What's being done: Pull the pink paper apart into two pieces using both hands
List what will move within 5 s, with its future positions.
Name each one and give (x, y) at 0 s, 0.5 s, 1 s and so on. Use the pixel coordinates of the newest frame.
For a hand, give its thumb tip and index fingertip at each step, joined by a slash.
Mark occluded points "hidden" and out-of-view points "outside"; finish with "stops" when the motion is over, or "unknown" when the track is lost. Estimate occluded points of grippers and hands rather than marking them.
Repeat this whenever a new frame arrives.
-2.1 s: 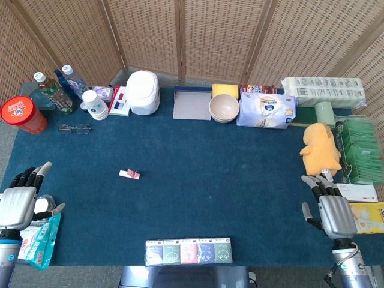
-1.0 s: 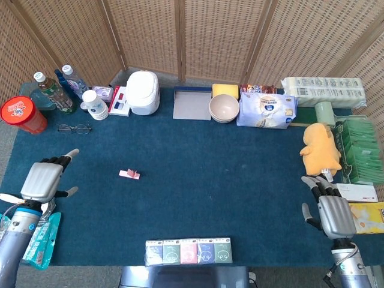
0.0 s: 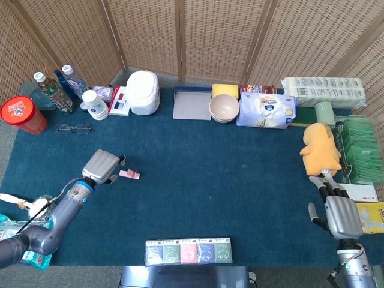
pink paper pad: (129, 175) (129, 175) (129, 175) (129, 175) (129, 175) (129, 175) (128, 175) (129, 174) (127, 169) (125, 169) (148, 174)
pink paper strip: (131, 173) (131, 173) (131, 173) (131, 173) (131, 173) (131, 173) (130, 174) (130, 173) (129, 169) (126, 170) (149, 175)
left robot hand: (117, 176)/(123, 164) (122, 177)/(126, 168) (123, 178)/(127, 169) (124, 177)/(127, 169) (124, 177)/(127, 170) (124, 177)/(127, 170) (123, 177)/(126, 170) (123, 176)/(126, 169) (121, 171)/(124, 164) (119, 170)/(123, 163) (142, 172)/(147, 166)
right robot hand: (311, 203)/(310, 177) (314, 203)/(314, 177) (317, 203)/(317, 176) (320, 205)/(322, 176) (323, 206)/(325, 177) (325, 206)/(326, 178) (327, 207)/(330, 178) (327, 207)/(330, 178) (320, 205)/(322, 176) (298, 202)/(297, 173) (274, 201)/(272, 172)

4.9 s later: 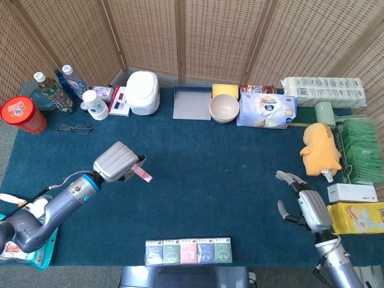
pink paper pad: (142, 173) (175, 178) (187, 181) (192, 182) stops
pink paper strip: (143, 173) (176, 179) (188, 183) (193, 184) (191, 184) (191, 186) stops
left robot hand: (135, 171)/(140, 165) (169, 174)/(178, 168) (182, 177)/(191, 171) (186, 178)/(196, 173) (185, 178)/(194, 173) stops
right robot hand: (279, 201)/(277, 172) (256, 199)/(253, 169) (240, 201)/(236, 176) (220, 203)/(215, 182) (211, 203)/(206, 181) (205, 202)/(199, 180) (203, 204)/(197, 181) (200, 205)/(194, 183) stops

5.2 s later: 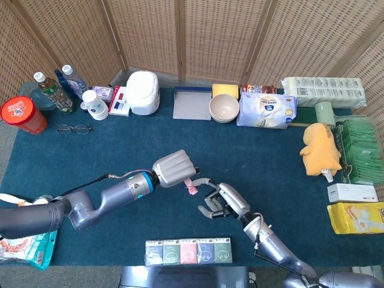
pink paper pad: (190, 184) (190, 185) (190, 187) (192, 188) (193, 189) (193, 190) (193, 191) (193, 191) (192, 192) (189, 191) (181, 186)
pink paper strip: (191, 187) (191, 188) (191, 190) (192, 192) (194, 192) (195, 193) (195, 194) (196, 196) (196, 197) (197, 200) (200, 204)
left robot hand: (184, 180)/(194, 175) (184, 181)/(194, 176) (185, 183)/(195, 177) (186, 184)/(196, 178) (187, 184)/(197, 179) (187, 185)/(197, 180) (188, 186)/(198, 180) (188, 187)/(198, 181) (187, 188)/(197, 182) (184, 187)/(194, 182) (176, 183)/(185, 177)
right robot hand: (199, 206)/(192, 184) (200, 206)/(194, 186) (199, 205)/(193, 188) (198, 205)/(192, 191) (198, 205)/(193, 192) (198, 204)/(194, 194) (198, 203)/(196, 196) (198, 202)/(198, 199) (198, 203)/(199, 201) (199, 204)/(201, 201) (203, 203)/(204, 200)

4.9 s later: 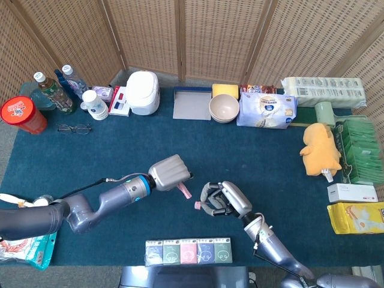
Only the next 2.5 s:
pink paper pad: (183, 189) (172, 176) (166, 171) stops
pink paper strip: (198, 205) (210, 200) stops
left robot hand: (178, 185)/(188, 179) (166, 174)/(175, 167) (158, 173)/(178, 154) (130, 171)/(146, 146) (86, 178)/(92, 149) (44, 206)/(40, 176)
right robot hand: (201, 204)/(203, 202) (211, 199)/(209, 194) (221, 190)/(218, 161) (240, 182)/(238, 154) (263, 181)/(261, 156) (287, 195)/(286, 172)

